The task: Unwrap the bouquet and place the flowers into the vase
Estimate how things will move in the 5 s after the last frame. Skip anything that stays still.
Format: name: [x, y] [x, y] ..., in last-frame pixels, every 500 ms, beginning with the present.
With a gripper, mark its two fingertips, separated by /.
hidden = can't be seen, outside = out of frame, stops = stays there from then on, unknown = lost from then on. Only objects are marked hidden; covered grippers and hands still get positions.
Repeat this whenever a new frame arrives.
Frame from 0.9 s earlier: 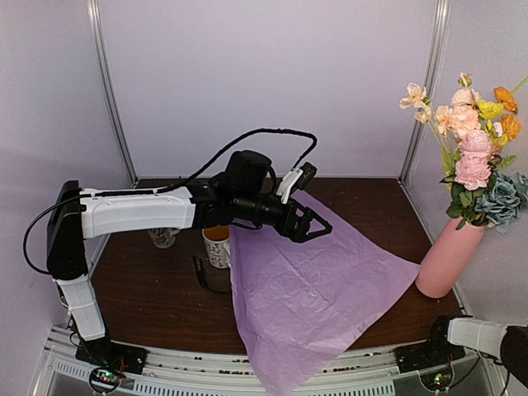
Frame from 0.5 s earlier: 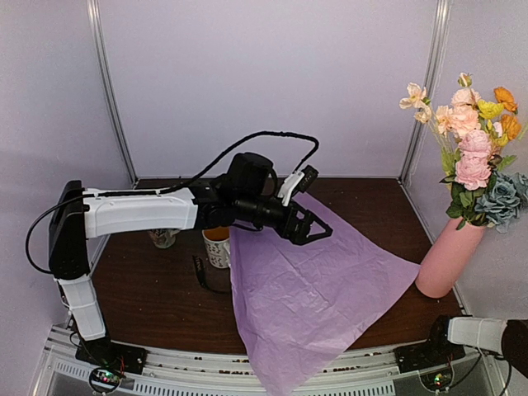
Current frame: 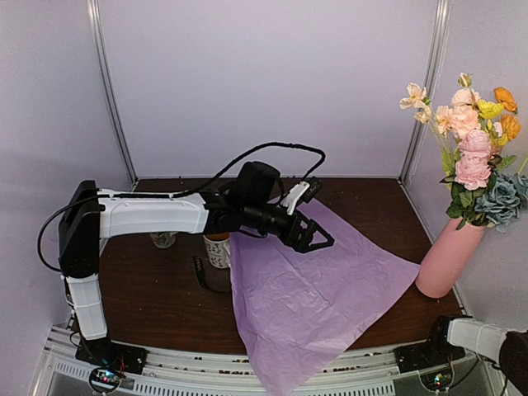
white flower stem with green leaves: [525, 163] [524, 135] [522, 111] [519, 104] [517, 98] [510, 96] [507, 105] [502, 117] [505, 109] [500, 99] [499, 121]
robot's left gripper: [315, 230]/[332, 243] [320, 229]/[336, 241] [321, 229]/[337, 241] [321, 232]/[337, 242] [322, 235]/[339, 245] [323, 236]/[340, 246] [324, 236]/[340, 247] [324, 238]/[340, 249] [324, 239]/[340, 250] [324, 242]/[340, 253] [325, 244]/[340, 255]
robot's right gripper: outside outside [511, 129]/[512, 129] [517, 118]/[519, 118] [512, 113]/[513, 113] [497, 128]/[499, 128] [494, 145]/[496, 145] [488, 161]/[490, 161] [494, 127]/[510, 130] [498, 101]/[506, 102] [499, 121]/[500, 121]

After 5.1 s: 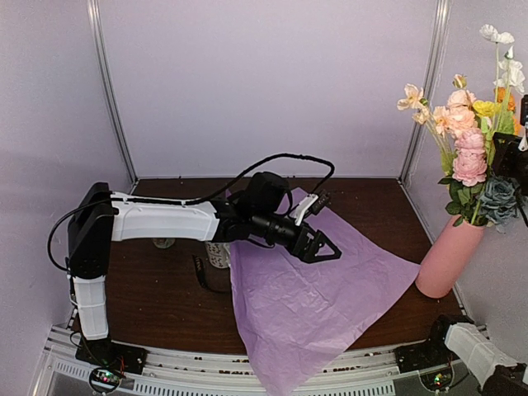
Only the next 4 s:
white flower stem with green leaves: [498, 127] [497, 137] [495, 147] [491, 163] [489, 170] [489, 168] [492, 165] stops
robot's left gripper: [324, 245]/[340, 256] [324, 248]/[339, 259] [325, 250]/[340, 261] [325, 254]/[340, 264] [325, 256]/[340, 266] [328, 249]/[343, 260] [295, 210]/[315, 232] [250, 200]/[277, 222] [201, 182]/[234, 197]
robot's right gripper: [495, 135]/[496, 135] [504, 115]/[522, 119] [489, 101]/[497, 103] [493, 142]/[494, 142] [492, 148]/[493, 148] [504, 118]/outside [515, 33]/outside [435, 18]/[454, 18] [324, 147]/[345, 123]

